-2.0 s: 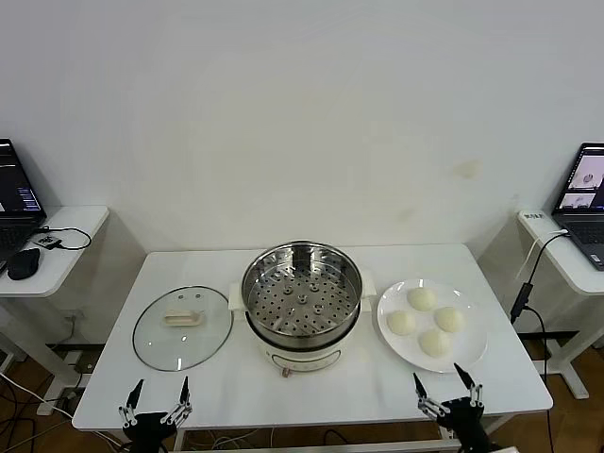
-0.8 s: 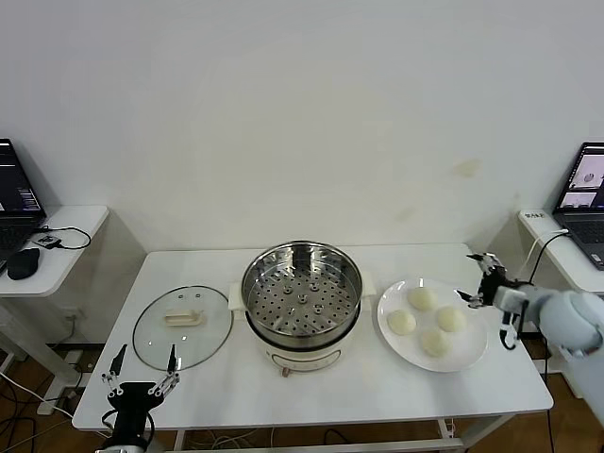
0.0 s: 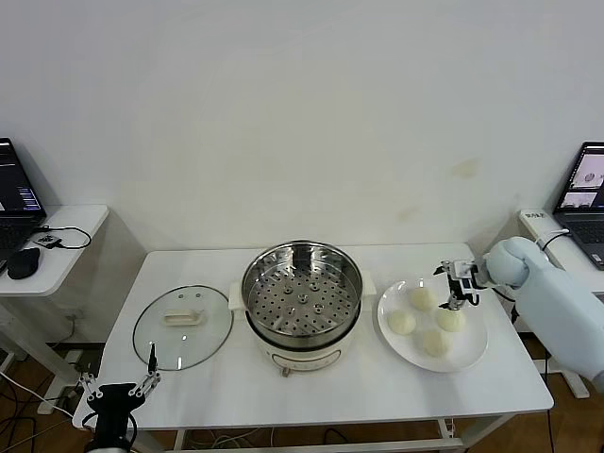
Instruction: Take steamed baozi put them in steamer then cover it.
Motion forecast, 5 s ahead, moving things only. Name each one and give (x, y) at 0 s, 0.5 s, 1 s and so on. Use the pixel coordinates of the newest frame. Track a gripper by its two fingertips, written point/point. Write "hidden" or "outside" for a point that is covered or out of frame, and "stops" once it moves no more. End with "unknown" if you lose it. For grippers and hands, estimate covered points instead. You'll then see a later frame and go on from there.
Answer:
white baozi: (422, 298) (422, 298) (422, 295) (423, 291) (424, 288) (404, 243) (339, 243) (305, 261) (299, 266) stops
robot's left gripper: (102, 347)/(151, 344) (95, 348)/(145, 346) (94, 349)/(144, 347) (94, 351)/(145, 348) (97, 350)/(147, 348) (113, 347)/(160, 346) (116, 350)/(161, 347) stops
robot's right gripper: (434, 278)/(439, 309) (427, 283)/(434, 311) (422, 287)/(427, 312) (422, 290)/(426, 310) (423, 274)/(427, 295) (391, 225)/(396, 250) (322, 232)/(334, 257) (292, 258)/(310, 277) (288, 265)/(309, 278) (288, 262)/(316, 276) (306, 245)/(331, 270)

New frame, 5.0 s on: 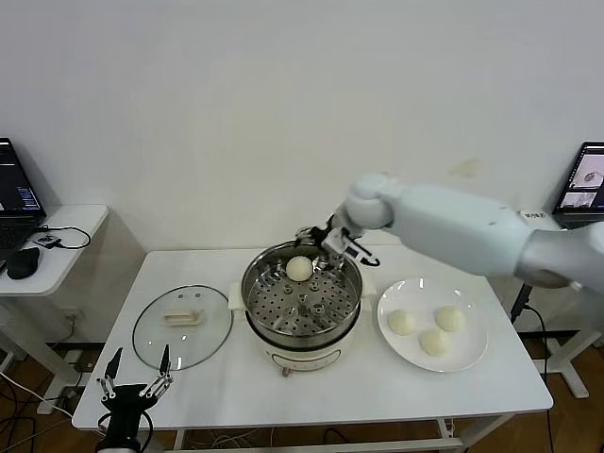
white baozi: (401, 322) (401, 322) (401, 322) (401, 322) (401, 322) (401, 322) (400, 320) (414, 301) (377, 289) (326, 280) (283, 275)
robot's left gripper: (120, 349)/(165, 346) (115, 343)/(161, 341) (106, 344)/(152, 341) (98, 346)/(146, 343) stops
robot's right gripper: (306, 245)/(331, 270) (382, 248)/(396, 283) (413, 281)/(424, 316) (414, 298)/(423, 331) (403, 307)/(412, 338) (401, 309)/(408, 338) (400, 311)/(405, 334) (416, 291)/(421, 315) (392, 234)/(397, 260) (315, 240)/(319, 267) (280, 268)/(283, 294)

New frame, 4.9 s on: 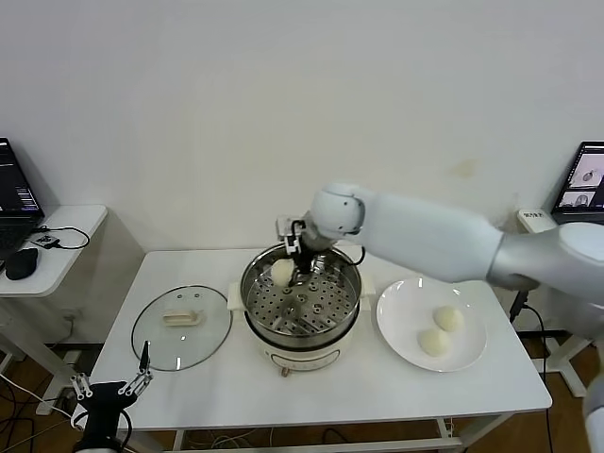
white baozi: (285, 273) (275, 284) (270, 292) stops
white baozi: (435, 342) (435, 342) (435, 342) (435, 342) (435, 342) (435, 342) (435, 342) (435, 342) (436, 334) (438, 316) (437, 287)
robot's right gripper: (284, 264)/(287, 290) (273, 276)/(275, 302) (273, 274)/(276, 307) (316, 249)/(326, 284) (403, 272)/(415, 308) (440, 309)/(453, 345) (441, 321)/(453, 355) (431, 329)/(442, 361) (433, 334)/(441, 359) (438, 327)/(444, 349) (431, 275)/(437, 297)

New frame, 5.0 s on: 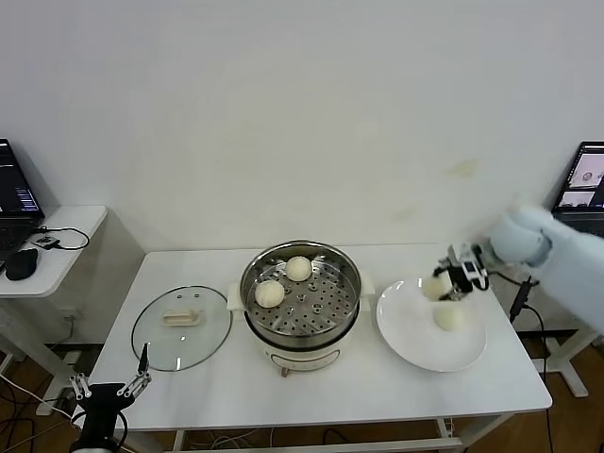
white baozi: (437, 287) (367, 243) (308, 281) (297, 309) (298, 318) stops
robot's right gripper: (431, 275)/(437, 297) (359, 235)/(368, 259) (301, 277)/(316, 298) (288, 307)/(307, 323) (288, 314)/(311, 330) (289, 292)/(320, 315) (348, 257)/(366, 291) (430, 275)/(440, 310) (464, 294)/(471, 328) (455, 299)/(460, 330) (449, 306)/(453, 335)

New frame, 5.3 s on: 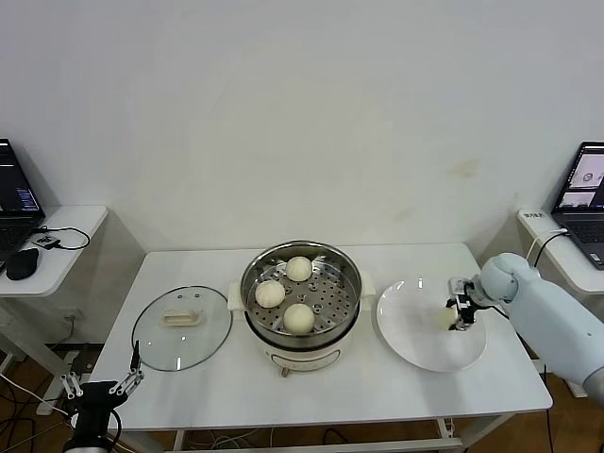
white baozi: (449, 319) (444, 290) (438, 261) (368, 252) (330, 277) (328, 289) stops
robot's left gripper: (84, 344)/(134, 341) (86, 344)/(136, 342) (91, 343)/(141, 341) (89, 343)/(140, 340) (85, 342)/(136, 339) (89, 342)/(139, 338) (87, 343)/(138, 339) (87, 340)/(138, 336) (100, 340)/(148, 338) (116, 320)/(156, 334) (155, 308)/(171, 331)
robot's right gripper: (448, 310)/(450, 331) (455, 299)/(458, 319) (437, 252)/(439, 275) (362, 241)/(364, 266) (329, 269)/(329, 293) (330, 280)/(329, 303) (333, 269)/(331, 302) (348, 250)/(338, 284) (373, 242)/(348, 271) (452, 255)/(412, 268) (536, 297)/(487, 298)

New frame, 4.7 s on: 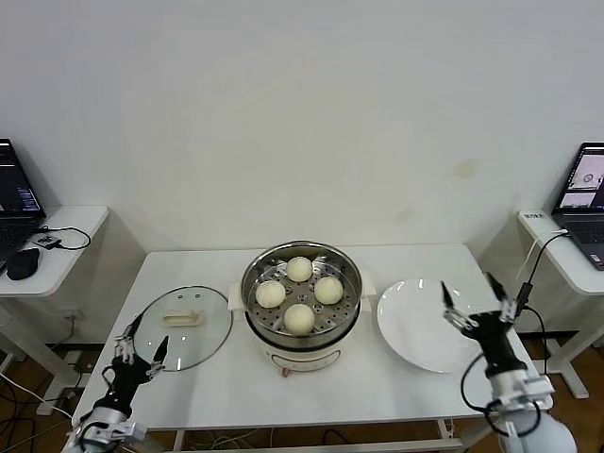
glass lid with cream handle: (183, 328) (183, 328) (183, 328) (183, 328) (182, 328) (176, 326) (170, 324) (147, 314) (188, 300) (239, 288) (273, 282)
robot's left gripper: (136, 315)/(165, 335) (160, 302)/(172, 325) (168, 297)/(175, 320) (172, 287)/(177, 310) (173, 281)/(179, 304) (177, 292)/(180, 301) (167, 294)/(168, 296) (133, 282)/(134, 284) (159, 256)/(161, 258) (230, 253)/(231, 255) (266, 239)/(267, 242)
robot's right gripper: (489, 273)/(445, 280) (556, 309)/(506, 307) (583, 326)/(529, 320) (587, 336)/(533, 329) (581, 341)/(528, 335) (578, 342)/(525, 336) (569, 338)/(518, 333) (552, 330)/(503, 328) (537, 328)/(489, 328) (520, 336)/(473, 337) (509, 343)/(463, 345)

